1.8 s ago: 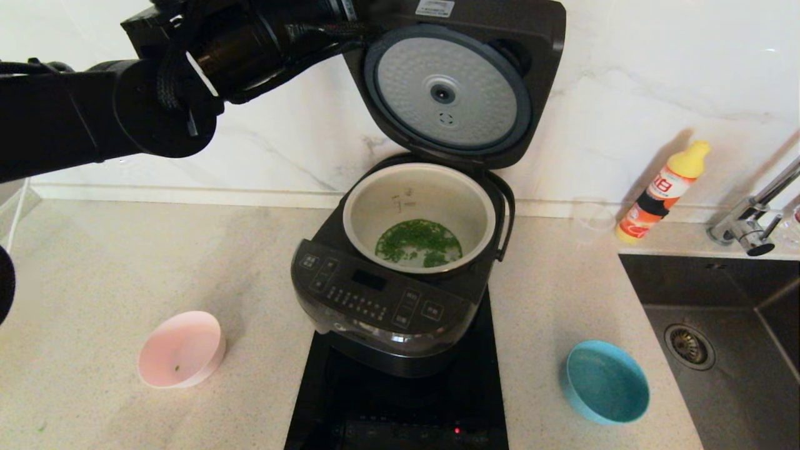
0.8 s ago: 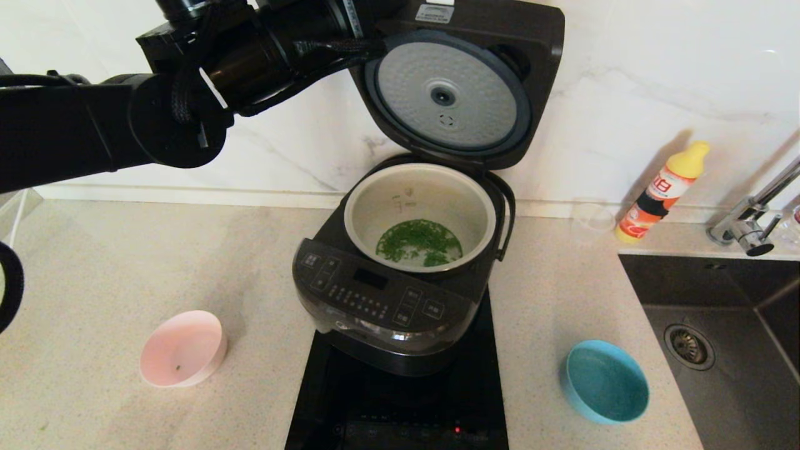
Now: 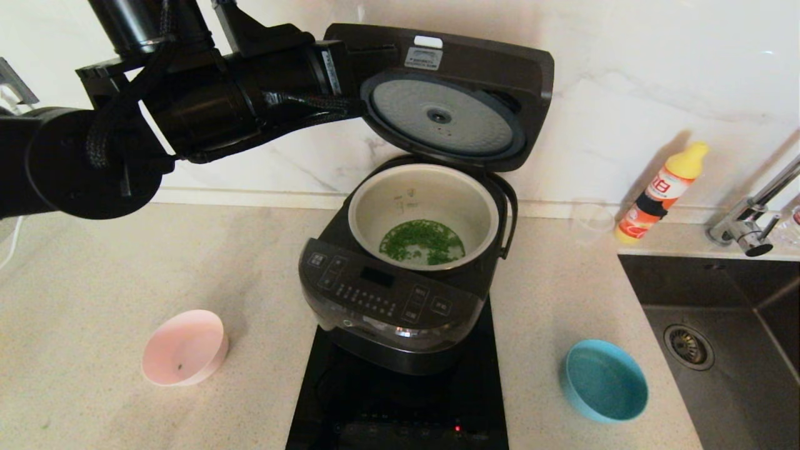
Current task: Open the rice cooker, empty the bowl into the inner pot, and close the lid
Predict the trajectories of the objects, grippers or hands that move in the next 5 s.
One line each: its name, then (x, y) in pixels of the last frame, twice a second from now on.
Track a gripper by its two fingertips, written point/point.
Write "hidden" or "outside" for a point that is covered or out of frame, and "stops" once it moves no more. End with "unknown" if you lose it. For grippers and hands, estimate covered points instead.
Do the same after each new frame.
dark rice cooker: (421, 204) (422, 200) (422, 198) (422, 198) (422, 198) (419, 201) (411, 210) (408, 221) (404, 231) stops
left gripper: (399, 54)/(396, 48) (374, 78)/(372, 72) (351, 122)/(349, 115) (363, 249)/(362, 243) (379, 254)/(379, 248) (386, 259)/(386, 254) (379, 282)/(381, 277) (392, 303)/(393, 298) (404, 324)/(405, 319) (431, 336)/(432, 331) (462, 338)/(463, 332)

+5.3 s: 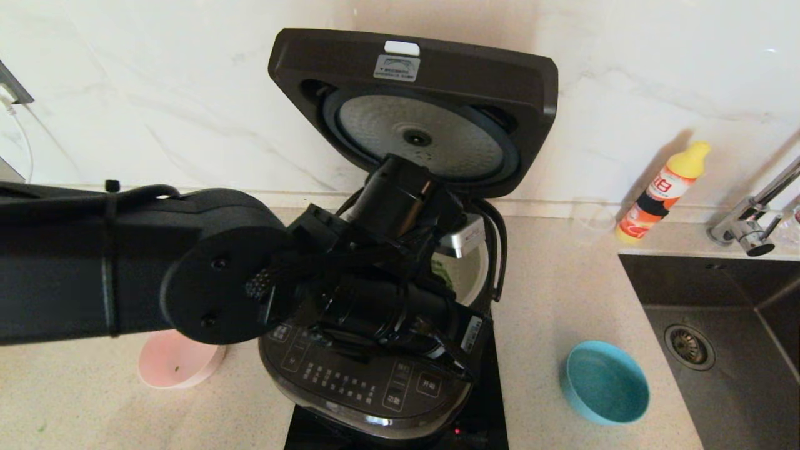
dark rice cooker: (402, 235) (402, 235) (402, 235) (402, 235) (402, 235) (402, 235) (402, 235) (402, 235) (402, 235) (409, 239) (419, 241)
left gripper: (476, 335)/(478, 330) (493, 315)/(494, 310) (487, 296)/(487, 291) (348, 267)/(347, 261) (208, 239)/(206, 231) (240, 242)/(239, 236) (291, 258)/(290, 253) (307, 267)/(306, 262) (304, 279)/(302, 274) (304, 296)/(303, 291) (313, 306)/(311, 301)

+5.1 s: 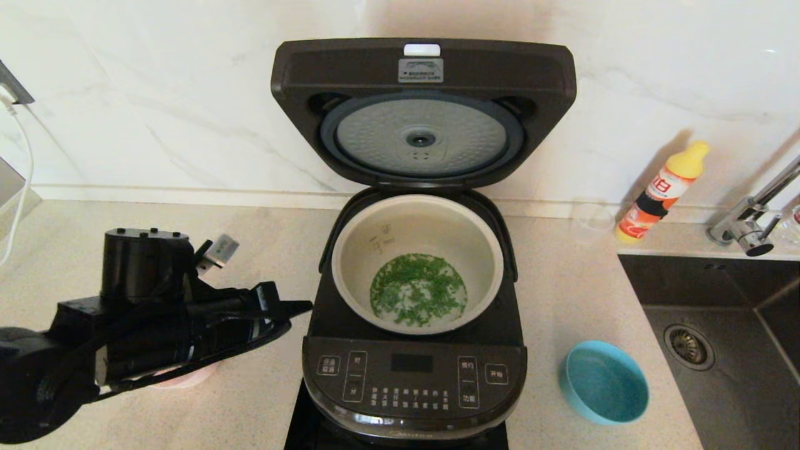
dark rice cooker: (420, 241) (420, 241) (420, 241) (420, 241) (420, 241) (420, 250) (419, 272) (416, 302) (415, 309) stops
left gripper: (314, 307)/(312, 302) outside outside outside outside (378, 21)/(376, 18) (370, 85)/(367, 77) (368, 200)/(365, 192) (362, 286)/(361, 279) (364, 319)/(362, 312) (247, 234)/(243, 224)

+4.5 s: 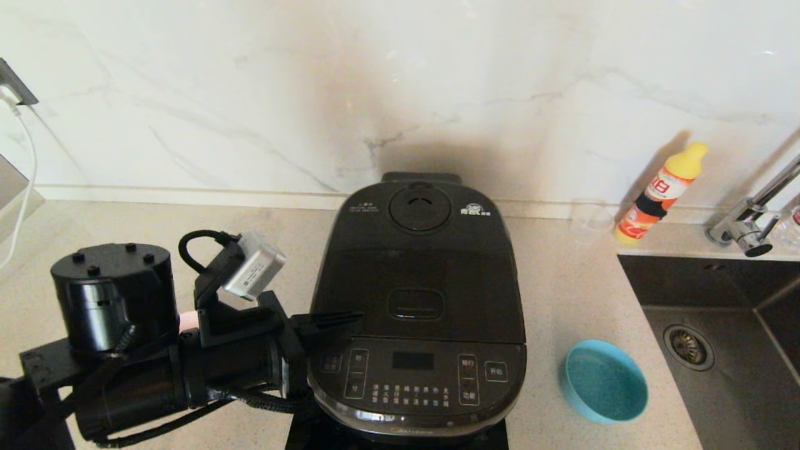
left gripper: (364, 321)/(362, 314) (239, 227)/(235, 217) (131, 146)/(124, 134) outside outside outside outside outside outside outside outside

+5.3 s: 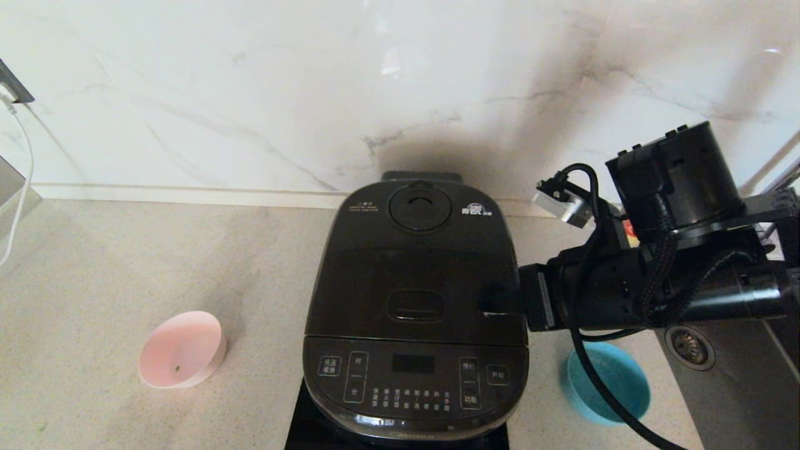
right gripper: (479, 307)/(479, 301) (485, 302)/(485, 295) (487, 299)/(487, 293) (488, 323)/(488, 317) (489, 327)/(489, 320) (497, 320)/(497, 314) (492, 314)/(492, 308) (491, 323)/(491, 316) (491, 343)/(491, 337) (493, 362)/(493, 356) (513, 368)/(513, 362)

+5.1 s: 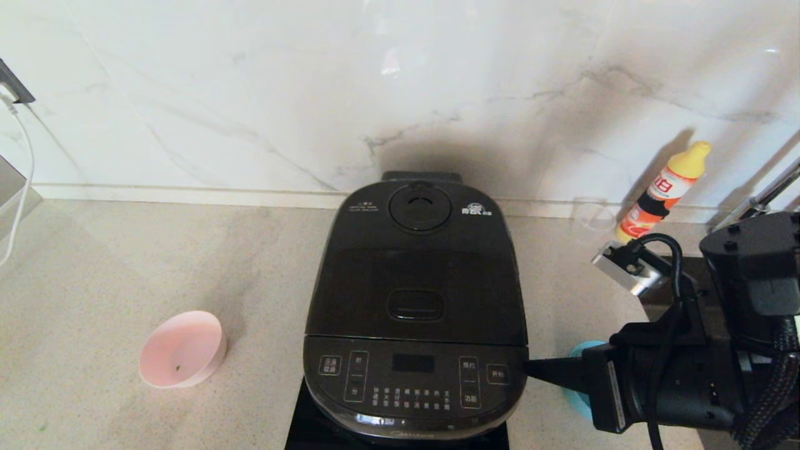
right gripper: (519, 370)/(519, 364) (533, 365)/(533, 359) (522, 395)/(523, 389) (510, 409)/(512, 402) (506, 409)/(507, 401) (505, 400)/(506, 394) (503, 390)/(505, 384) (502, 387)/(503, 380) (499, 380)/(500, 374) (495, 373)/(496, 366) (491, 369)/(491, 363)

